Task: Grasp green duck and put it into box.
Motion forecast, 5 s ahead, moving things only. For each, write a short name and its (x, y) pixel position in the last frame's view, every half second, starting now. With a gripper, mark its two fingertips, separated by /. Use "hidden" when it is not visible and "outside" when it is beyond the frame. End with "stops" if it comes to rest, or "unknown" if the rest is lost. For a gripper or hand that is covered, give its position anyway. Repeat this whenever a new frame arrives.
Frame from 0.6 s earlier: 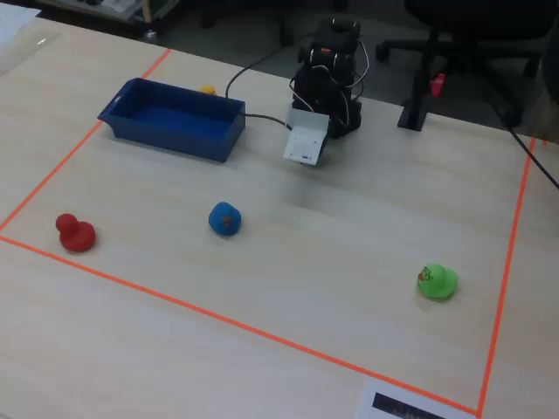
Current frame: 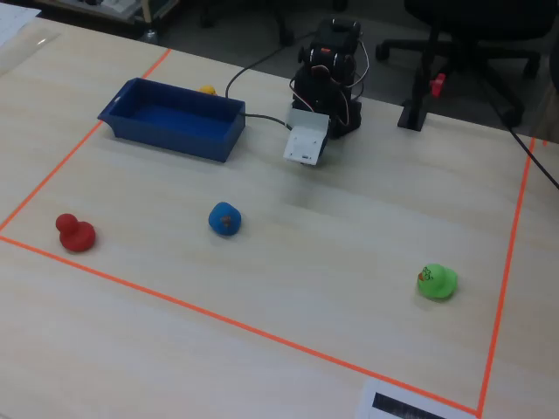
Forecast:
gripper: (305, 167)/(305, 167) (305, 167)/(305, 167) (305, 167)/(305, 167) (305, 167)/(305, 167) (305, 167)/(305, 167) (305, 168)/(305, 168) (293, 177)/(293, 177) (343, 180)/(362, 178) (396, 210)/(440, 199) (407, 257)/(454, 245) (405, 283)/(451, 272)

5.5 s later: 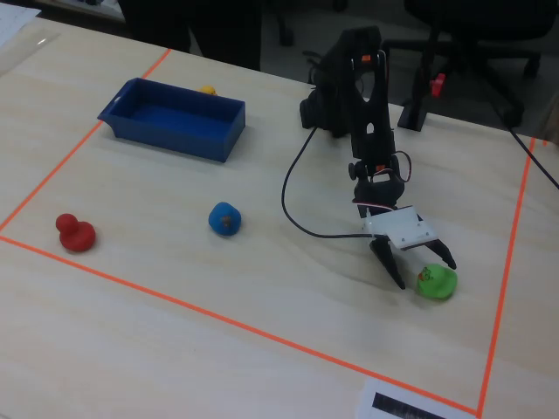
green duck: (437, 282) (435, 284) (416, 286) (286, 209) (156, 80) (165, 82) (172, 96) (175, 122) stops
gripper: (408, 291)/(454, 280) (416, 294)/(445, 286) (404, 294)/(410, 293) (284, 222)/(289, 223) (148, 81)/(149, 84) (157, 71)/(156, 74) (164, 85)/(164, 90) (159, 86)/(158, 93) (267, 146)/(267, 146) (300, 167)/(300, 167) (303, 168)/(307, 169)

